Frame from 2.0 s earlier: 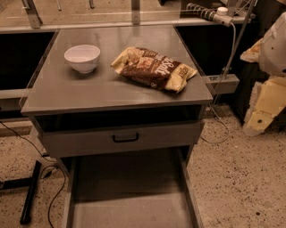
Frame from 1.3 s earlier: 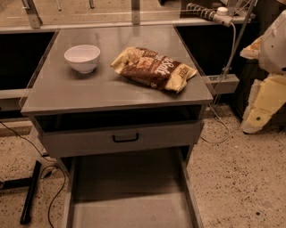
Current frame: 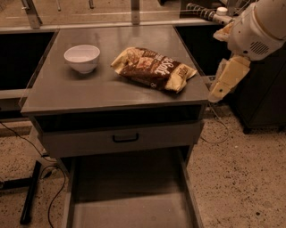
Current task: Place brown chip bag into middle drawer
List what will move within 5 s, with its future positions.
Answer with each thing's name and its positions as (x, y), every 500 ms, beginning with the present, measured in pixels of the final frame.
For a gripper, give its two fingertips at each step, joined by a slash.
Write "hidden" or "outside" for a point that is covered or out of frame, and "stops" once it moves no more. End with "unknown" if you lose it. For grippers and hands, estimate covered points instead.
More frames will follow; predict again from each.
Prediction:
robot gripper: (212, 100)/(214, 36) (190, 93)/(194, 35) (176, 90)/(182, 36) (165, 88)/(174, 38) (155, 86)/(166, 39) (150, 88)/(159, 45) (149, 86)/(158, 49) (150, 79)/(154, 56) (151, 73)/(153, 61) (151, 70)/(154, 59) (151, 68)/(154, 58)

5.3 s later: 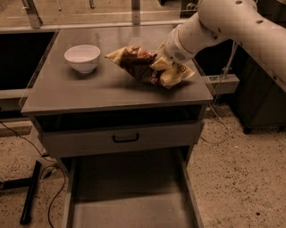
brown chip bag: (151, 67) (158, 80) (165, 93) (172, 113) (172, 135) (169, 149) (162, 166) (154, 184) (149, 192) (148, 193) (144, 194)
robot gripper: (151, 67)/(154, 57) (161, 81)/(164, 70) (171, 96)/(174, 83) (179, 117)/(182, 104) (180, 139)/(182, 127) (178, 154)/(179, 142) (170, 171)/(171, 160) (163, 190)/(162, 179) (158, 197)/(157, 187) (157, 198)/(155, 188) (152, 198)/(151, 187)

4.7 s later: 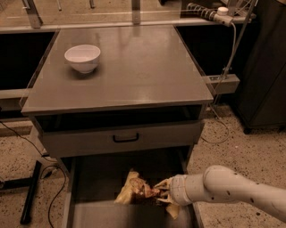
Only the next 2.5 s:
brown chip bag: (147, 193) (143, 193) (141, 193) stops
robot gripper: (156, 199)/(154, 188) (151, 197)/(149, 187) (149, 196)/(147, 187) stops

